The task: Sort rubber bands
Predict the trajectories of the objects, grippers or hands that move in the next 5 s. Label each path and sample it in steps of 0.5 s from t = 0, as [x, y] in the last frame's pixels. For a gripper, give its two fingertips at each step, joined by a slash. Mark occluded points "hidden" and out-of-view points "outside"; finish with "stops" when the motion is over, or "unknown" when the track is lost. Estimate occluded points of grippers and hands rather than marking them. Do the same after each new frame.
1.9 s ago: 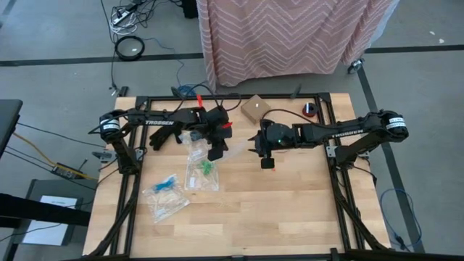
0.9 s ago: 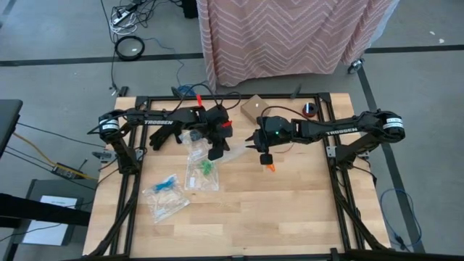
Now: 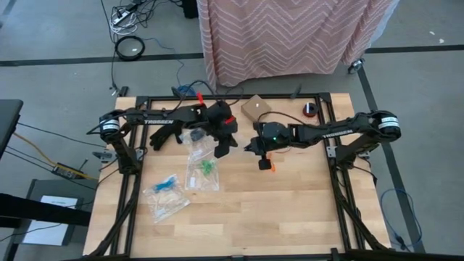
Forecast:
clear plastic zip bag: [239, 148] [243, 141] [244, 136] [244, 135] [244, 133] [242, 131] [241, 125] [241, 123] [242, 126] stops
robot's left gripper: [236, 146]/[236, 146] [242, 144]/[242, 144] [244, 141]/[244, 141] [244, 137]/[244, 137] [242, 133]/[242, 133] [234, 129]/[234, 129] [229, 115]/[229, 115] [233, 125]/[233, 125] [233, 129]/[233, 129] stops
robot's right gripper: [243, 149]/[243, 149] [237, 146]/[237, 146] [237, 142]/[237, 142] [238, 137]/[238, 137] [239, 137]/[239, 137] [239, 147]/[240, 142] [249, 141]/[252, 132] [251, 142]/[253, 133] [252, 133]/[253, 124] [249, 129]/[250, 121] [250, 125]/[250, 124]

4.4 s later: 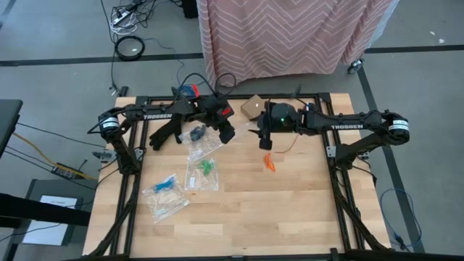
clear plastic zip bag: [242, 128] [243, 129] [244, 129] [243, 124] [242, 123] [239, 124] [235, 126] [229, 124] [223, 122] [219, 121] [219, 121]
robot's left gripper: [234, 129]/[234, 129] [234, 129]/[234, 129] [236, 128]/[237, 129] [236, 118]/[237, 119] [238, 112]/[240, 119] [228, 92]/[231, 103] [205, 105]/[207, 115] [196, 110]/[199, 120] [197, 111]/[200, 121] [198, 111]/[200, 122] [200, 114]/[201, 125]
robot's right gripper: [249, 130]/[250, 121] [250, 127]/[250, 124] [251, 126]/[251, 126] [252, 126]/[252, 126] [252, 127]/[252, 127] [253, 128]/[253, 128] [248, 123]/[248, 123] [242, 116]/[242, 116] [238, 112]/[238, 112] [236, 115]/[236, 115] [236, 116]/[236, 116]

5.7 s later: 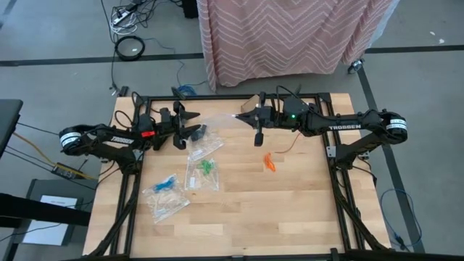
clear plastic zip bag: [218, 123] [217, 123] [217, 124] [217, 125] [217, 125] [220, 127] [222, 129] [225, 131] [231, 127] [236, 120] [239, 119]
robot's left gripper: [200, 114]/[201, 125] [200, 117]/[201, 126] [205, 119]/[205, 127] [205, 120]/[205, 125] [205, 122]/[205, 123] [212, 124]/[212, 124] [220, 128]/[220, 128] [225, 126]/[225, 126] [231, 129]/[231, 129] [225, 118]/[225, 119] [223, 118]/[223, 118]
robot's right gripper: [236, 116]/[236, 116] [235, 117]/[235, 117] [235, 119]/[235, 119] [235, 118]/[235, 118] [235, 121]/[235, 121] [234, 123]/[234, 123] [226, 127]/[226, 127] [227, 128]/[227, 128] [227, 126]/[227, 126] [232, 130]/[233, 127] [248, 145]/[250, 137]

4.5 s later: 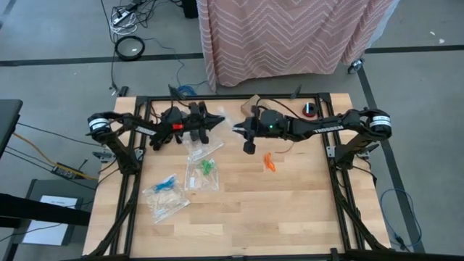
clear plastic zip bag: [236, 120] [239, 119] [237, 125] [236, 130] [236, 129] [236, 128] [237, 128] [238, 128] [239, 124] [239, 121] [239, 119]
orange rubber band: [268, 157] [268, 157] hidden hidden hidden hidden hidden [230, 118] [229, 113] stops
robot's left gripper: [225, 118]/[225, 119] [223, 118]/[223, 118] [224, 123]/[224, 123] [222, 127]/[222, 127] [222, 126]/[222, 126] [222, 126]/[222, 126] [222, 126]/[222, 126] [224, 131]/[224, 131] [224, 126]/[224, 126] [223, 122]/[223, 122] [223, 121]/[223, 121]
robot's right gripper: [232, 130]/[233, 127] [248, 145]/[250, 137] [266, 161]/[269, 154] [269, 161]/[274, 156] [267, 162]/[272, 157] [268, 157]/[268, 157] [251, 145]/[251, 145] [232, 113]/[232, 113] [228, 114]/[228, 114] [226, 111]/[226, 111] [229, 109]/[229, 109]

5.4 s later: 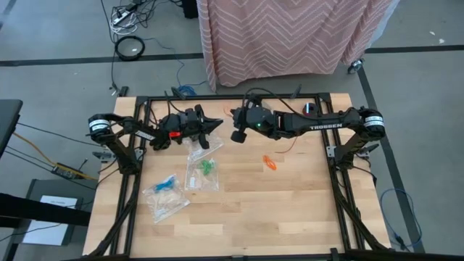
orange rubber band: [228, 112] [232, 118] [232, 120] stops
robot's right gripper: [231, 111]/[231, 111] [235, 114]/[238, 108] [263, 147]/[266, 141] [269, 160]/[273, 155] [271, 160]/[275, 155] [269, 158]/[273, 153] [269, 159]/[273, 154] [269, 161]/[272, 156] [271, 159]/[274, 154] [270, 161]/[273, 156] [269, 151]/[269, 151]

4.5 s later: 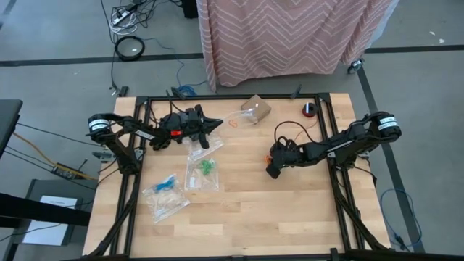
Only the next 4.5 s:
orange rubber band: [270, 162] [270, 160] [270, 159] [270, 159] [271, 154] [262, 138] [247, 114] [241, 109] [238, 109] [234, 109]
robot's right gripper: [270, 161]/[273, 156] [269, 151]/[269, 151] [271, 159]/[272, 157] [273, 163]/[276, 159] [272, 154]/[272, 154] [263, 149]/[263, 149] [243, 119]/[243, 119] [231, 110]/[231, 110] [232, 111]/[232, 111] [233, 113]/[233, 113]

